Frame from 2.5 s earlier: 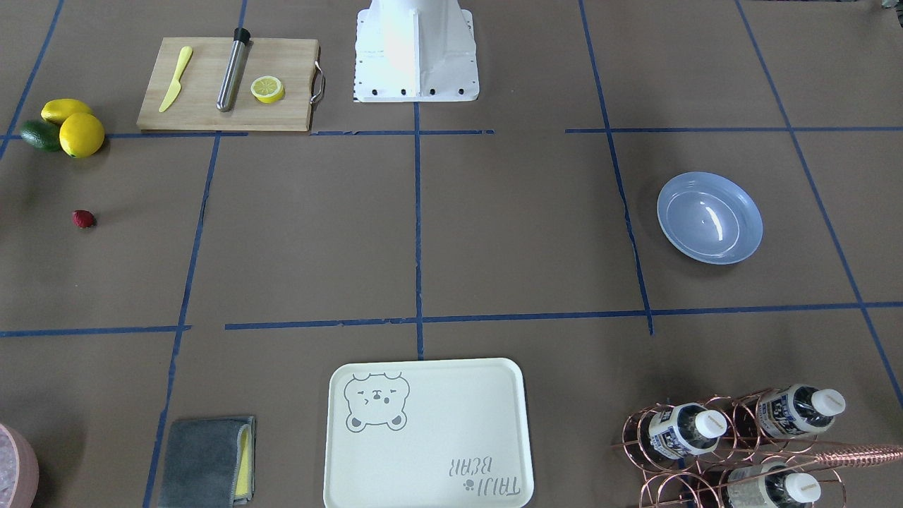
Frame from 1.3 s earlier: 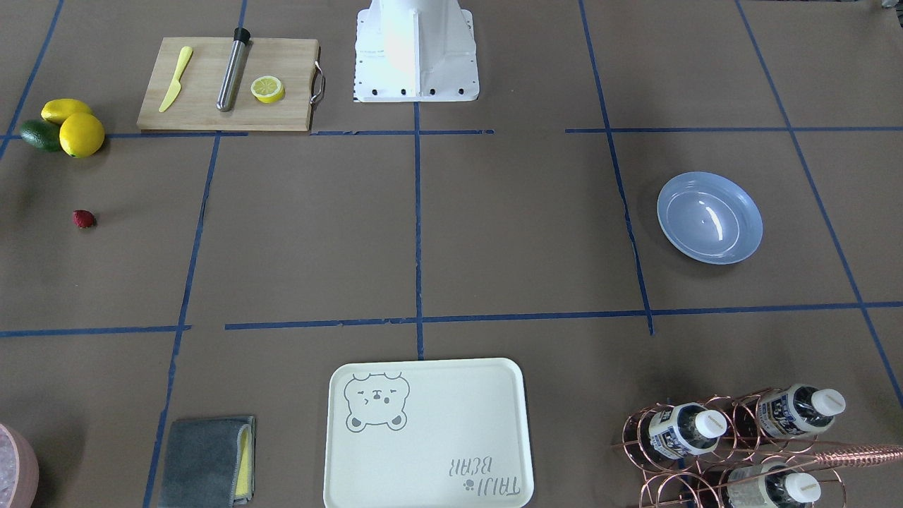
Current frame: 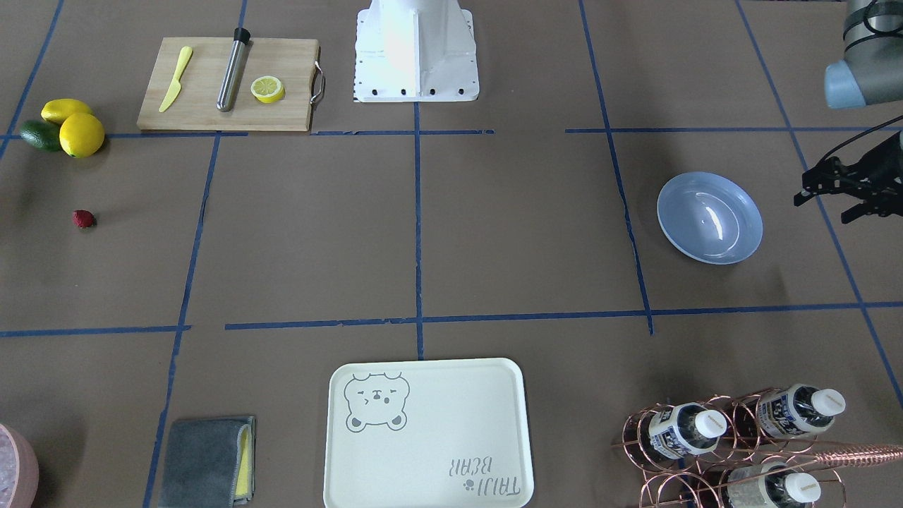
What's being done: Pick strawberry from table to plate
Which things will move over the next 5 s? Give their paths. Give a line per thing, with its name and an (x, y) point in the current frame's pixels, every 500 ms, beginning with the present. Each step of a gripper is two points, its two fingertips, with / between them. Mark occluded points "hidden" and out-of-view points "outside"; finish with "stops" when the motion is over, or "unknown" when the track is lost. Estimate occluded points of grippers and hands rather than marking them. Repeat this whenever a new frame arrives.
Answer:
blue plate: (710, 217) (710, 217) (710, 217) (700, 215) (685, 211) (623, 199) (563, 194) (507, 201) (452, 207) (411, 212) (413, 212)
robot's left gripper: (842, 220)/(797, 203) (793, 234)/(755, 219) (772, 236)/(741, 223) (752, 231)/(748, 230) (730, 219)/(728, 218) (685, 207)/(683, 206) (555, 193)/(553, 192) (464, 198)/(462, 198) (458, 210)/(456, 209) (461, 211)/(459, 210) (467, 211)/(465, 210)

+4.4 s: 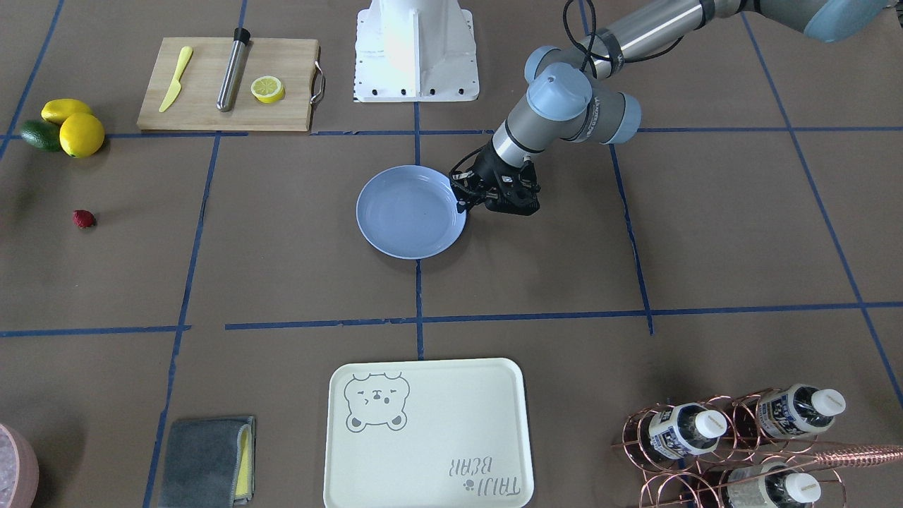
red strawberry: (85, 219) (85, 219) (85, 219) (85, 219) (85, 219) (85, 219) (85, 219) (89, 219) (93, 220) (123, 218) (227, 215)
robot's left gripper: (460, 210)/(458, 210) (466, 211)/(464, 210) (467, 211)/(463, 210) (479, 205)/(444, 197) (487, 197)/(447, 185) (488, 195)/(447, 183) (488, 194)/(446, 181) (488, 194)/(446, 181) (488, 194)/(446, 181) (500, 184)/(458, 170) (549, 177)/(508, 163)
robot's right gripper: outside outside outside outside (42, 211)/outside (95, 219)/(45, 225) (108, 219)/(60, 224) (105, 222)/(78, 225) (106, 221)/(87, 223) (151, 223)/(135, 224) (282, 214)/(268, 213)

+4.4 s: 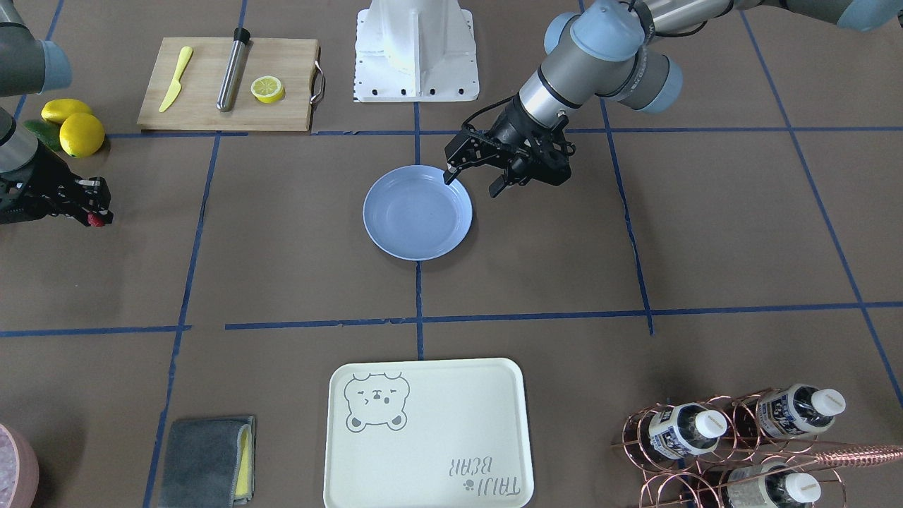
red strawberry: (96, 219) (200, 216) (304, 213) (408, 211) (419, 211) stops
robot's left gripper: (492, 190)/(449, 176) (534, 174)/(492, 160) (614, 180)/(571, 165) (683, 178)/(637, 161) (687, 177)/(640, 161) (686, 178)/(639, 161) (685, 178)/(638, 161) (715, 180)/(666, 163) (825, 194)/(770, 173) outside/(854, 177) outside/(891, 171)
robot's right gripper: (129, 221)/(112, 222) (247, 220)/(233, 220) (377, 202)/(362, 199) (429, 215)/(413, 210) (432, 219)/(416, 213) (428, 220)/(413, 215) (437, 224)/(400, 210) (385, 209)/(343, 196) (244, 196)/(199, 185) (58, 187)/(5, 182) outside

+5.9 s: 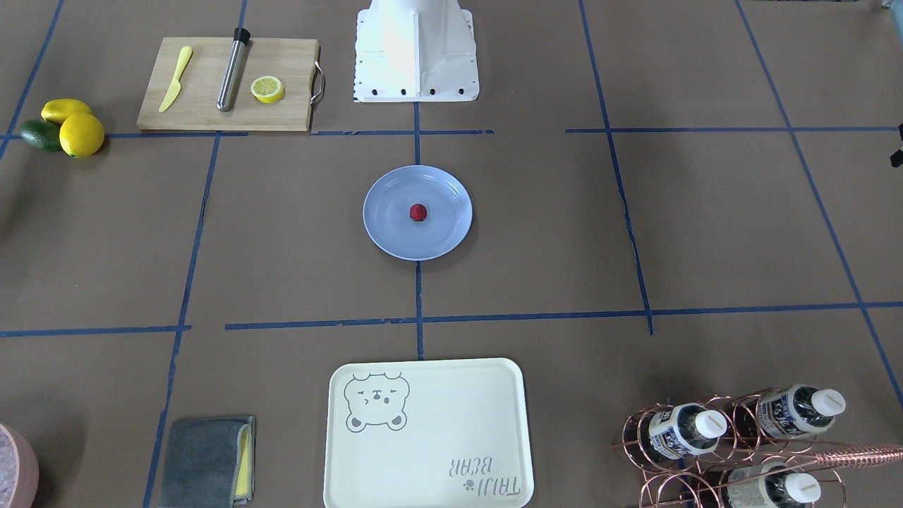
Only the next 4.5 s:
robot's left gripper: outside/(896, 164) outside/(893, 161) outside/(889, 157) outside/(890, 158) outside/(892, 164) outside/(892, 154) outside outside outside outside

